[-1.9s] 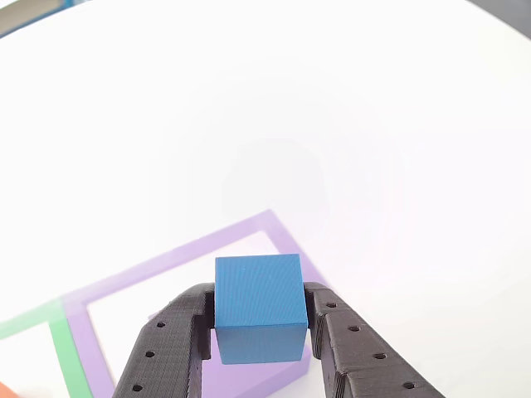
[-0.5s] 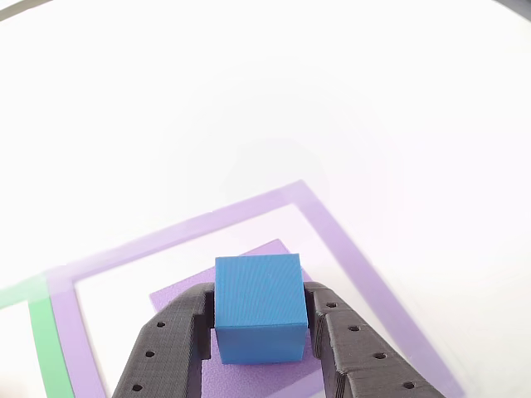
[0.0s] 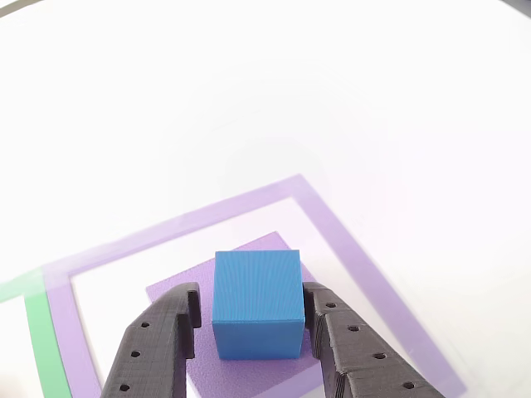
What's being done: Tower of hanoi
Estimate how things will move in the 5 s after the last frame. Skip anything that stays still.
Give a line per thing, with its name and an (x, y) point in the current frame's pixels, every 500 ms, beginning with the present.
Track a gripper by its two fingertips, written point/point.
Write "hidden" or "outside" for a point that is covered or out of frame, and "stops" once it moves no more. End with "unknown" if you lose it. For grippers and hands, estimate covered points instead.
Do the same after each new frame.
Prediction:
small blue cube: (258, 304) (258, 337) (291, 326) (404, 232) (479, 187) hidden hidden hidden hidden hidden hidden
green block: hidden hidden hidden (51, 288) (152, 182) (171, 231) (190, 280) (190, 320) (189, 333) (193, 332) (202, 323)
large purple block: (245, 329) (246, 353) (281, 331) (393, 234) (466, 188) hidden hidden hidden hidden hidden hidden
black robot gripper: (194, 286)/(308, 285) (150, 288)/(305, 285) (174, 289)/(304, 285) (252, 289)/(304, 285) (236, 290)/(304, 285) (162, 293)/(304, 285) (88, 296)/(304, 285) (64, 298)/(304, 285) stops

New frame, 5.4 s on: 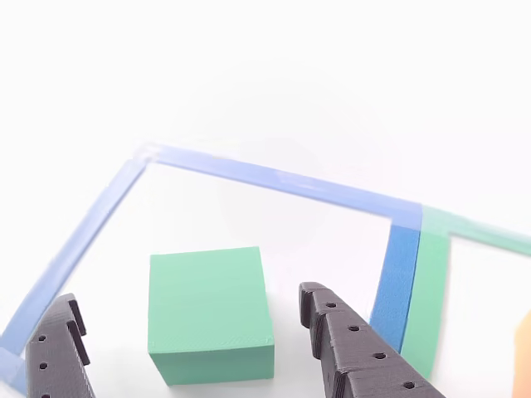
small blue cube: hidden hidden hidden hidden hidden hidden (487, 292) (475, 282) (466, 274) hidden hidden
green block: (211, 316) (238, 327) (238, 318) (242, 316) stops
large purple block: hidden hidden hidden hidden hidden hidden (475, 290) (461, 283) (460, 289) (516, 347) (529, 349)
black robot gripper: (71, 297)/(304, 285) (115, 289)/(304, 285) (171, 287)/(304, 285) (176, 287)/(308, 285) stops

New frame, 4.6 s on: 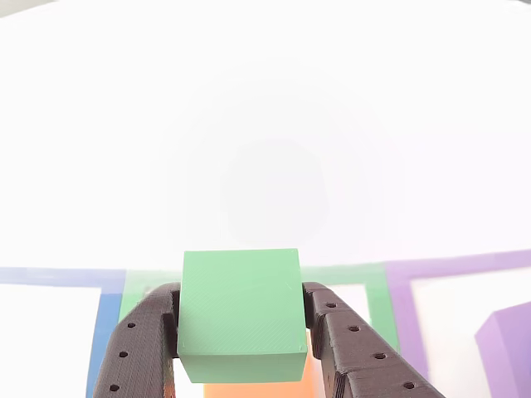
small blue cube: hidden hidden hidden hidden hidden hidden (514, 340) (437, 199) (340, 150) (264, 183) (205, 243)
green block: (242, 316) (242, 316) (242, 316) (242, 316) (231, 312) (225, 329) (227, 363) (214, 215) (164, 185) (77, 262) (2, 337)
large purple block: (528, 358) (529, 346) (529, 334) (529, 321) (529, 313) (519, 322) (501, 343) (423, 203) (333, 155) (261, 190) (205, 253)
black robot gripper: (176, 287)/(308, 285) (176, 287)/(308, 285) (176, 287)/(308, 285) (176, 287)/(308, 285) (162, 287)/(306, 285) (175, 287)/(304, 285) (211, 287)/(304, 285) (252, 289)/(304, 285) (261, 289)/(304, 285) (178, 291)/(304, 285) (95, 293)/(304, 285)

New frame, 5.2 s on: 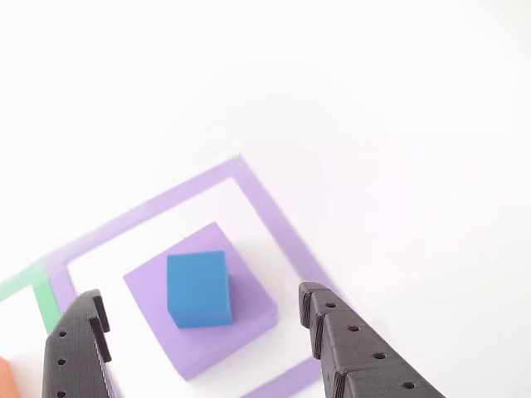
small blue cube: (199, 289) (225, 329) (219, 298) (236, 297) (253, 296) (260, 296) stops
green block: hidden hidden hidden hidden hidden hidden (141, 267) (229, 216) (280, 208) (276, 254) (278, 302)
large purple block: (200, 300) (223, 342) (222, 320) (230, 319) (237, 317) (275, 289) (333, 243) (405, 211) (447, 224) (470, 264) (497, 307)
black robot gripper: (95, 293)/(304, 285) (95, 293)/(304, 285) (111, 290)/(304, 285) (152, 289)/(306, 285) (192, 287)/(308, 285) (208, 287)/(309, 285) stops

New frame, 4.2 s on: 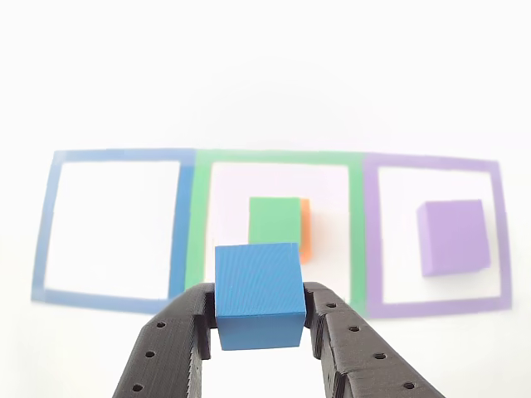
small blue cube: (260, 296) (260, 296) (260, 296) (260, 296) (260, 296) (260, 296) (260, 296) (260, 296) (261, 307) (263, 335) (225, 313)
green block: (275, 226) (277, 273) (279, 321) (278, 357) (268, 349) (258, 341) (258, 332) (257, 324) (258, 328) (261, 350) (226, 324)
large purple block: (453, 238) (481, 281) (508, 324) (529, 357) (529, 349) (529, 342) (529, 335) (529, 328) (527, 330) (520, 346) (462, 305)
black robot gripper: (208, 287)/(309, 285) (208, 287)/(309, 285) (208, 287)/(309, 285) (208, 287)/(309, 285) (208, 287)/(309, 285) (208, 287)/(309, 285) (208, 287)/(309, 285) (208, 287)/(309, 285) (190, 287)/(308, 285) (144, 288)/(305, 285) (155, 289)/(304, 285)

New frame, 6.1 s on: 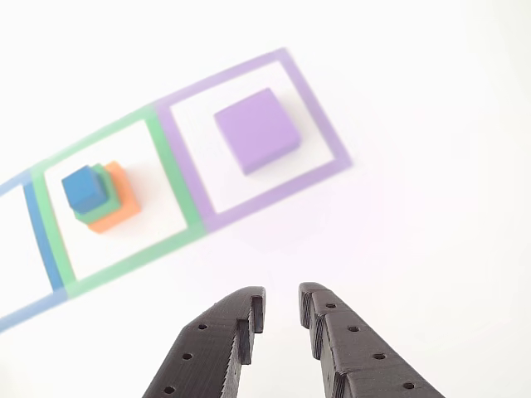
large purple block: (257, 131) (214, 191) (171, 251) (129, 311) (141, 315) (154, 320) (160, 324) (157, 326) (166, 322) (194, 308) (212, 300)
black robot gripper: (261, 289)/(304, 285) (176, 298)/(304, 285) (92, 306)/(304, 285) (8, 314)/(304, 285) (5, 316)/(304, 285) (3, 319)/(304, 285) (4, 318)/(304, 285) (10, 314)/(304, 285) (33, 307)/(305, 285) (80, 296)/(306, 285) (108, 290)/(307, 285)

